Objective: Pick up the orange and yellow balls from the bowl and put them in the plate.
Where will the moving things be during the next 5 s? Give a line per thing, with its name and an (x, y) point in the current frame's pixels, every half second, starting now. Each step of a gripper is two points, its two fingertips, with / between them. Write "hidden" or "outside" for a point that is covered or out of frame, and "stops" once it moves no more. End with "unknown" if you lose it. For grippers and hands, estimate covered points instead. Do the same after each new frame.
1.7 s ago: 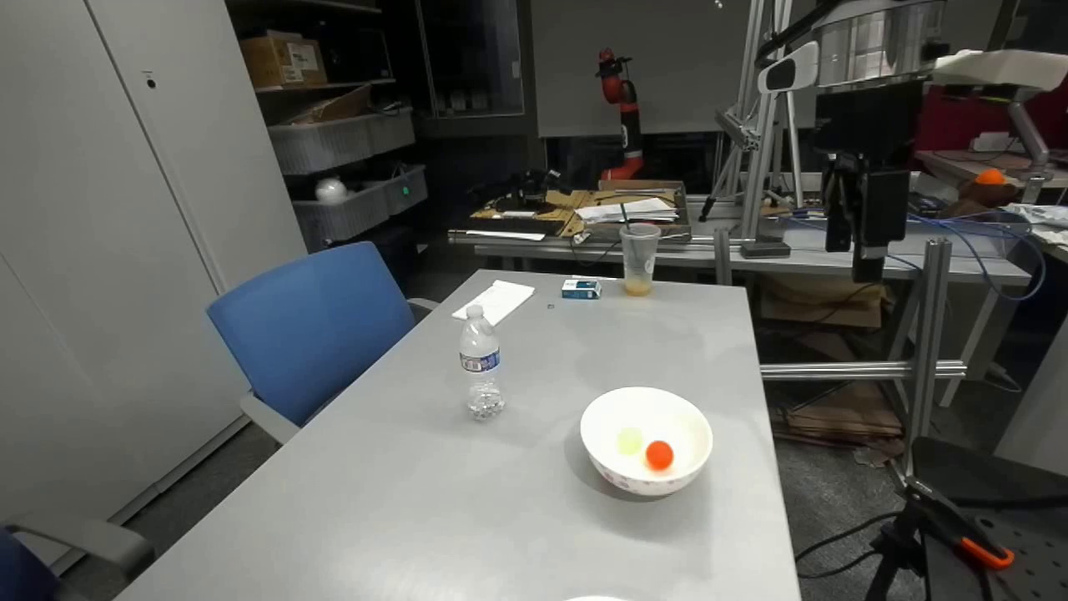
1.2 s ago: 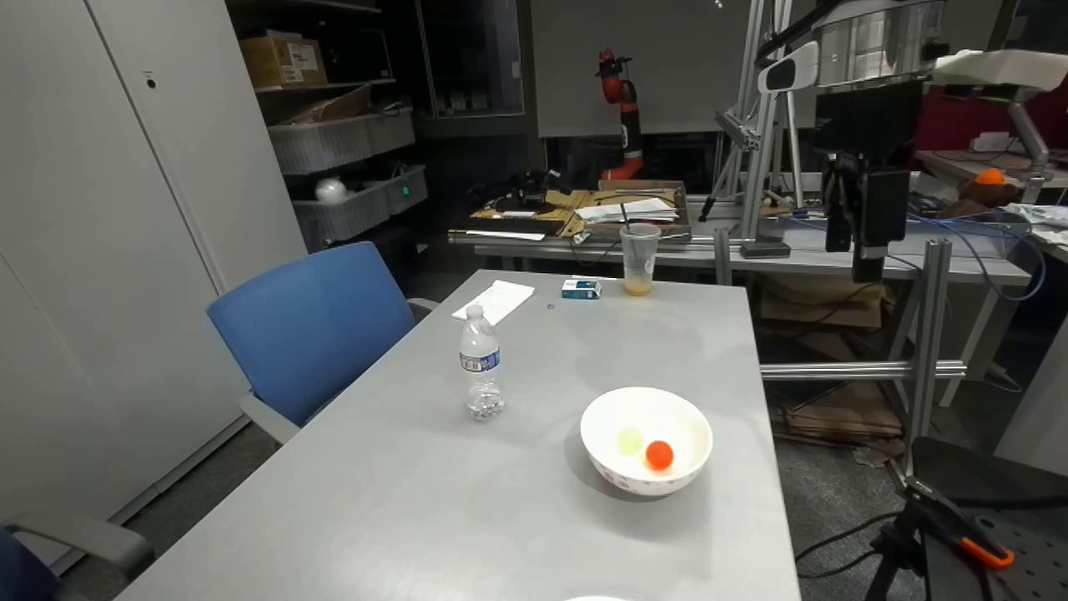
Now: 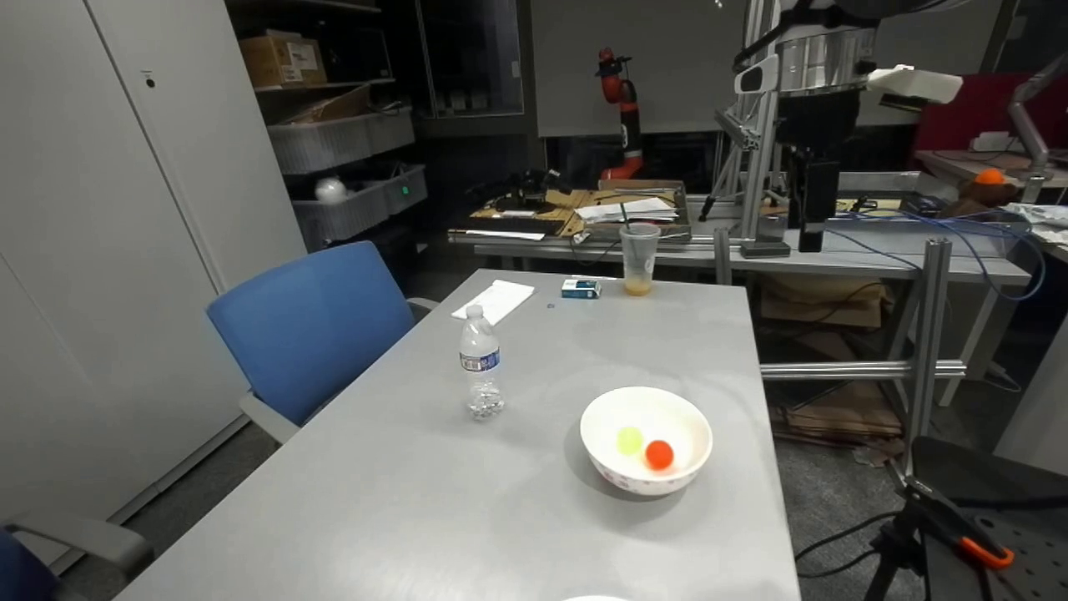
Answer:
gripper: (799, 227)/(810, 250) (793, 232)/(804, 255) (756, 275)/(766, 308) (698, 317)/(691, 354) (697, 321)/(688, 357) (666, 350)/(651, 389) (646, 374)/(628, 414) (643, 392)/(622, 432) (646, 409)/(625, 449) (645, 421)/(629, 451) (640, 426)/(631, 444)

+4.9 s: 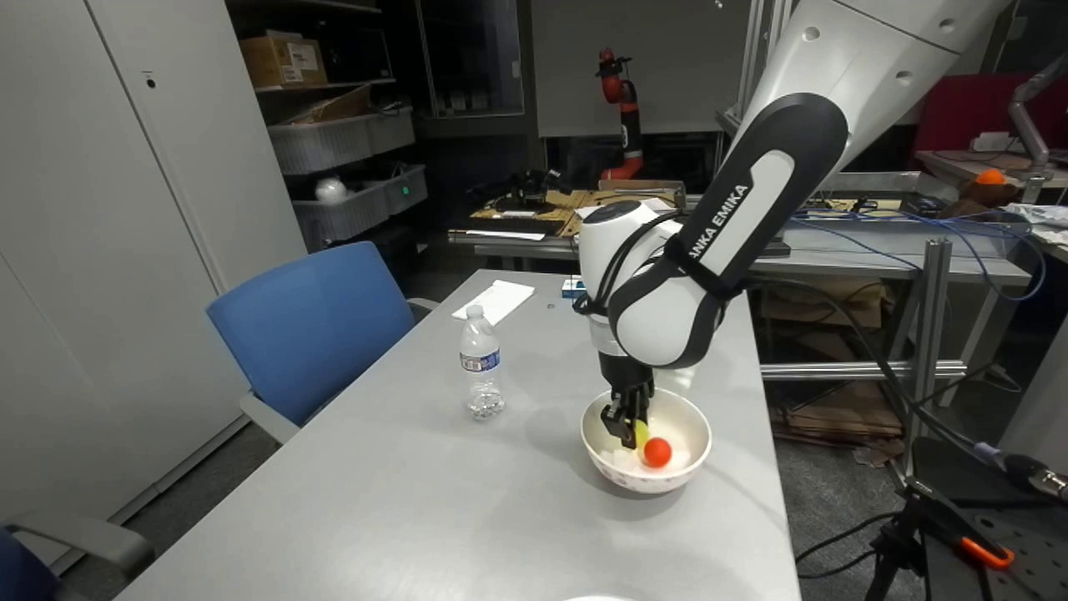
yellow ball: (636, 434) (632, 419) (628, 406) (629, 454) (640, 531) hidden hidden hidden hidden hidden hidden
gripper: (641, 427)/(631, 445) (636, 415)/(627, 433) (631, 393)/(624, 414) (627, 439)/(625, 465) (640, 518)/(645, 553) (629, 588)/outside outside (608, 592)/outside (614, 512)/(630, 597) (627, 407)/(627, 464) (652, 382)/(644, 427)

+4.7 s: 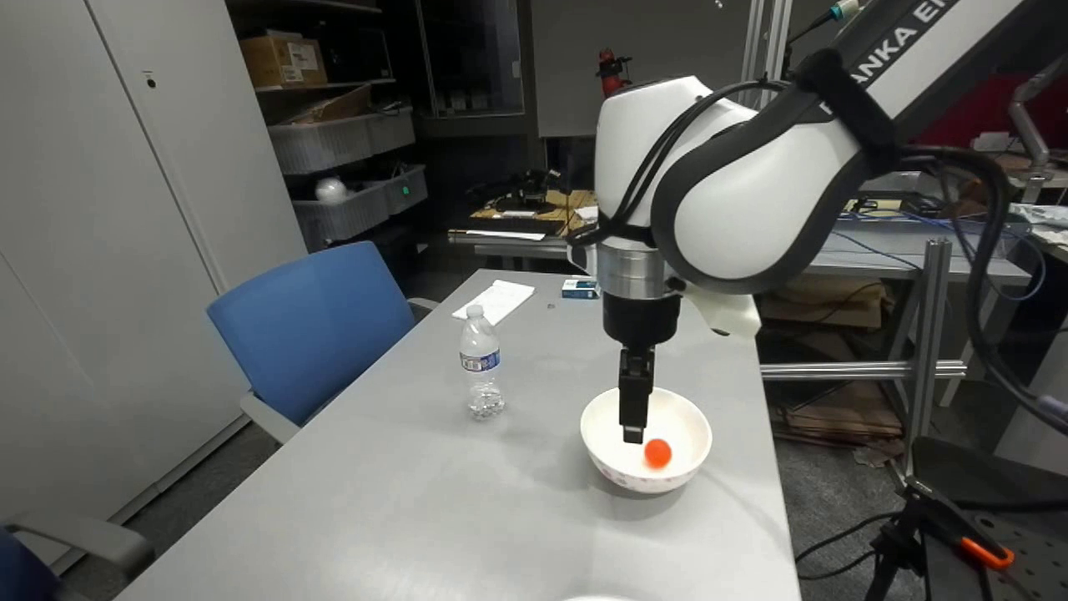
orange ball: (657, 452) (657, 452) (657, 452) (657, 452) (657, 452) (659, 449) (646, 441) (629, 463) (616, 505) hidden hidden
gripper: (638, 389)/(634, 439) (652, 390)/(643, 434) (644, 411)/(629, 455) (657, 417)/(640, 458) (664, 424)/(647, 464) (661, 442)/(652, 464) (654, 442)/(646, 462) (615, 426)/(607, 448) (604, 483)/(601, 513) (616, 558)/(622, 598) (615, 597)/outside

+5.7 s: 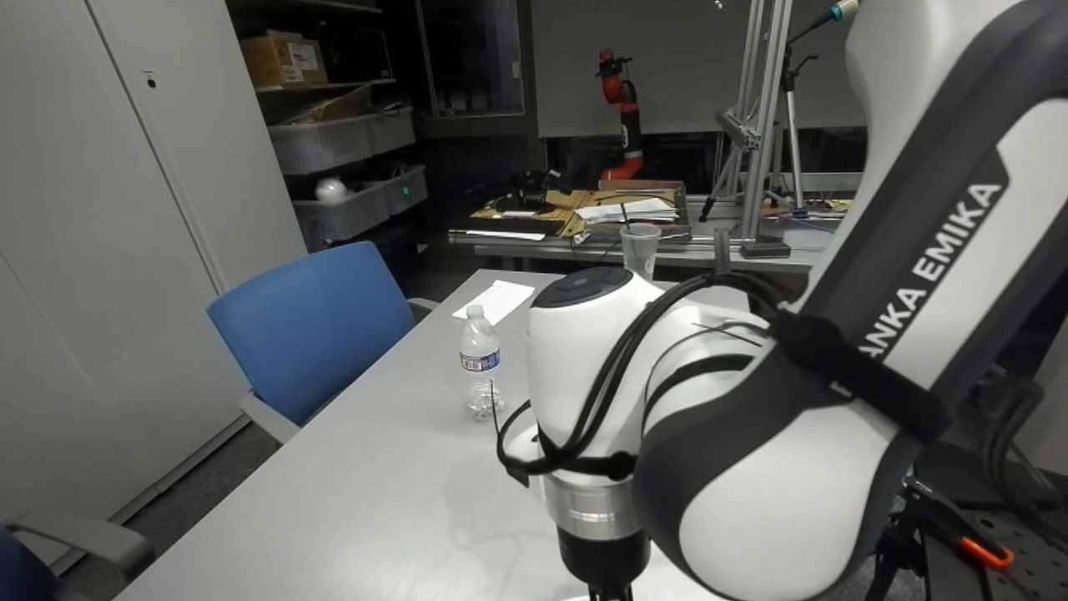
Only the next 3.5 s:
gripper: outside (600, 595)/outside (600, 574)/outside (633, 522)/outside (674, 473)/(710, 563) (719, 446)/(763, 532) stops

